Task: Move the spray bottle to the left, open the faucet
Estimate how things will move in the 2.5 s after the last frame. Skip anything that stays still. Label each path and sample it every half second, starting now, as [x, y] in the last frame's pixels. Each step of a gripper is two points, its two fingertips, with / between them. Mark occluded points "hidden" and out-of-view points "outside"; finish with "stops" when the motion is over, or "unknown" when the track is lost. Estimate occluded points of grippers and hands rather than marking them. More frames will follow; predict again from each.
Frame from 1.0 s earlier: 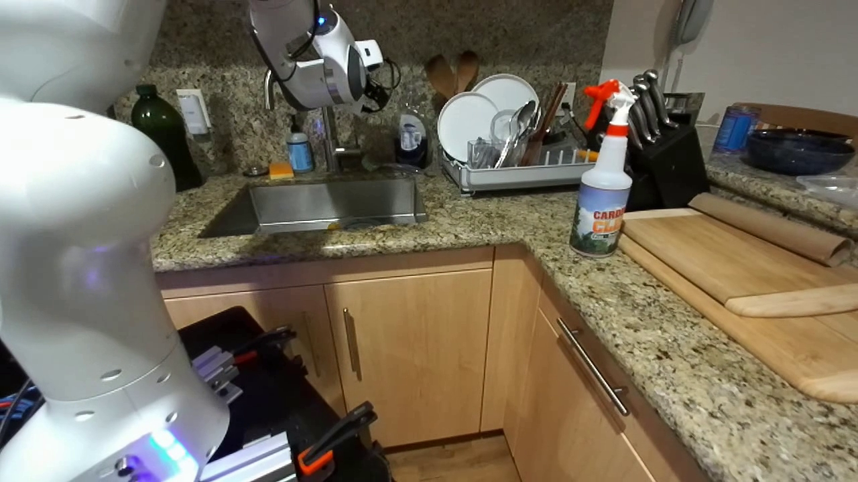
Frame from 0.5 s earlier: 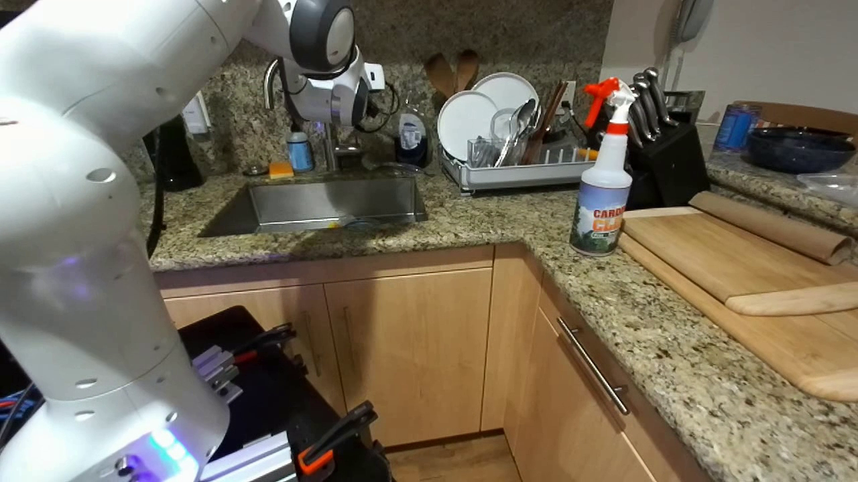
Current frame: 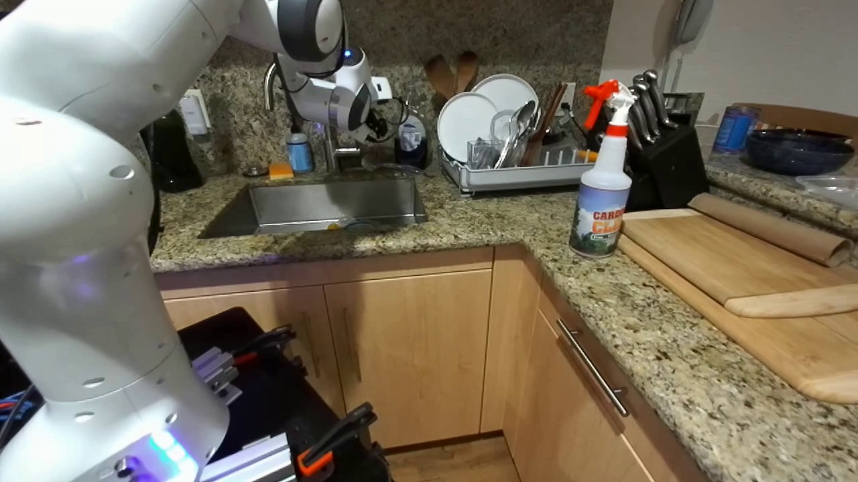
gripper: [378, 133]/[355, 120] [383, 141]/[358, 134] [366, 136]/[343, 122] [368, 140]/[344, 127] [367, 144]/[352, 140] [359, 132]/[355, 131]

